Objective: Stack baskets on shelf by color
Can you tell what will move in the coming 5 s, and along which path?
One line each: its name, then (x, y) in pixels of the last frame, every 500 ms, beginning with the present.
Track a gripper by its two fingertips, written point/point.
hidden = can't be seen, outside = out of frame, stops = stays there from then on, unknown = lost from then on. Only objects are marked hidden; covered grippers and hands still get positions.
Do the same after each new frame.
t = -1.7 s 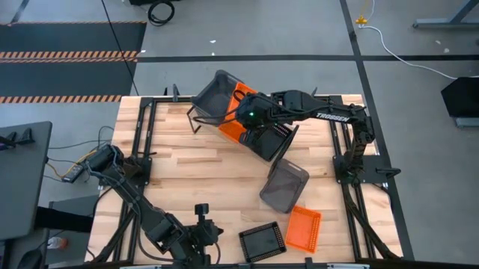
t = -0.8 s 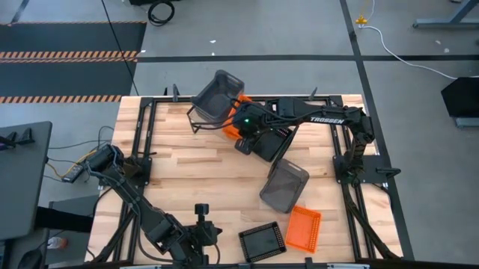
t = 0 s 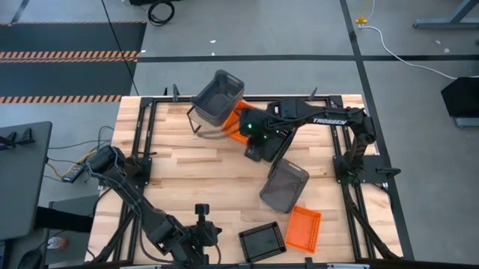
black plastic basket: (262, 242) (262, 242) (262, 242) (262, 242) (262, 242) (263, 240) (264, 238) (275, 208) (284, 163) (278, 135) (274, 131)
robot's left gripper: (222, 229)/(222, 230) (228, 240)/(228, 241) (235, 250)/(233, 252) (240, 247)/(233, 254) (244, 245)/(237, 251) (245, 235)/(238, 240) (243, 237)/(243, 238) (257, 219)/(257, 219) (267, 169)/(267, 169) (257, 140)/(257, 140) (256, 141)/(255, 141)
robot's right gripper: (248, 146)/(250, 142) (269, 182)/(270, 178) (284, 211)/(285, 206) (303, 216)/(305, 210) (316, 227)/(320, 219) (310, 233)/(315, 226) (305, 238)/(309, 231) (300, 239)/(303, 232) (294, 242)/(297, 234) (293, 244)/(296, 236) (293, 247)/(295, 239)

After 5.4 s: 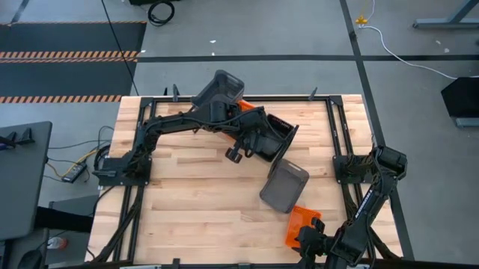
translucent gray basket: (284, 185) (284, 185) (284, 185) (284, 185) (284, 185) (284, 185) (282, 188) (280, 191) (278, 194) (260, 200) (252, 190)
robot's left gripper: (256, 141)/(254, 145) (254, 142)/(252, 146) (253, 146)/(251, 149) (257, 196)/(254, 199) (269, 215)/(265, 219) (268, 217)/(263, 222) (271, 207)/(266, 214) (266, 197)/(262, 204) (256, 206)/(254, 210) (240, 218)/(240, 219) (229, 213)/(228, 213)

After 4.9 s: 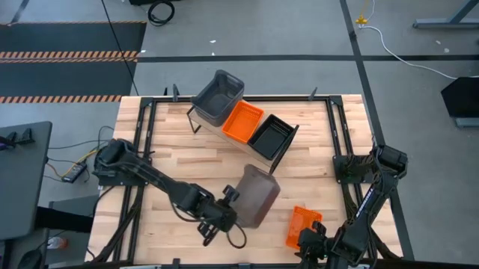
translucent gray basket: (254, 197) (240, 164) (229, 128) (219, 93) (212, 84) (207, 82) (210, 84) (212, 85) (214, 83) (218, 86) (217, 86)
robot's left gripper: (232, 215)/(231, 215) (222, 184)/(221, 185) (213, 147)/(213, 147) (200, 110)/(200, 111) (191, 97)/(190, 98) (186, 99)/(186, 100) (189, 103)/(188, 105) (191, 101)/(189, 104) (192, 97)/(191, 100) (195, 101)/(194, 103) (196, 100)/(193, 103)

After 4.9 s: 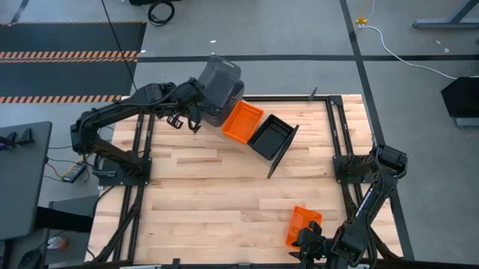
orange plastic basket: (303, 229) (303, 229) (303, 229) (303, 229) (303, 229) (303, 229) (304, 229) (302, 226) (284, 215) (263, 201) (243, 144)
robot's left gripper: (195, 100)/(193, 103) (198, 99)/(194, 105) (195, 91)/(190, 101) (198, 99)/(197, 109) (208, 122)/(210, 130) (223, 167)/(223, 175) (225, 197)/(225, 205) (219, 199)/(219, 207) (220, 197)/(220, 205) (211, 182)/(212, 191) (207, 170)/(210, 179)
robot's right gripper: (290, 253)/(292, 245) (290, 253)/(292, 245) (290, 253)/(292, 245) (287, 252)/(290, 243) (294, 260)/(296, 253) (298, 255)/(299, 247) (311, 256)/(312, 248) (307, 249)/(307, 241) (295, 235)/(295, 235) (271, 227)/(271, 227) (241, 162)/(241, 162)

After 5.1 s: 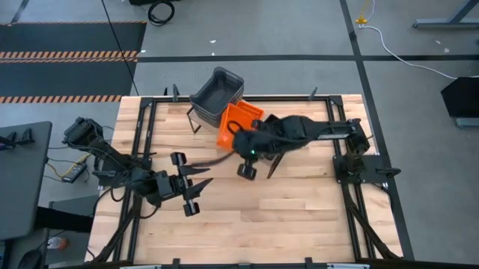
orange plastic basket: (237, 129) (241, 117) (244, 116) (245, 114) (245, 115) (244, 115) (244, 116) (244, 120) stops
robot's left gripper: (210, 169)/(212, 178) (201, 167)/(204, 176) (196, 172)/(199, 181) (197, 173)/(200, 182) (200, 170)/(203, 179) (200, 171)/(203, 180) (189, 169)/(193, 178) stops
robot's right gripper: (239, 153)/(239, 153) (239, 136)/(239, 136) (244, 132)/(245, 132) (245, 132)/(245, 132) (245, 132)/(245, 132) (244, 133)/(245, 132) (244, 134)/(245, 133) (246, 138)/(248, 135) (244, 140)/(247, 132) (245, 143)/(247, 135) (229, 143)/(232, 135)

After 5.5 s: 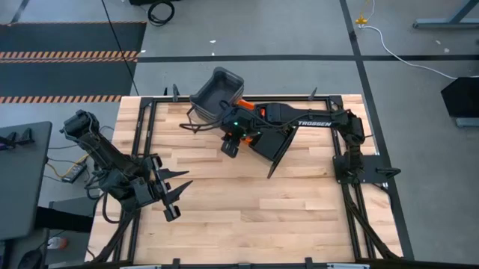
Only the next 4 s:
robot's right gripper: (222, 138)/(225, 132) (225, 139)/(229, 133) (217, 135)/(221, 130) (217, 132)/(220, 128) (221, 130)/(225, 126) (222, 127)/(225, 123) (253, 143)/(256, 139) (252, 156)/(253, 149) (260, 164)/(261, 157)

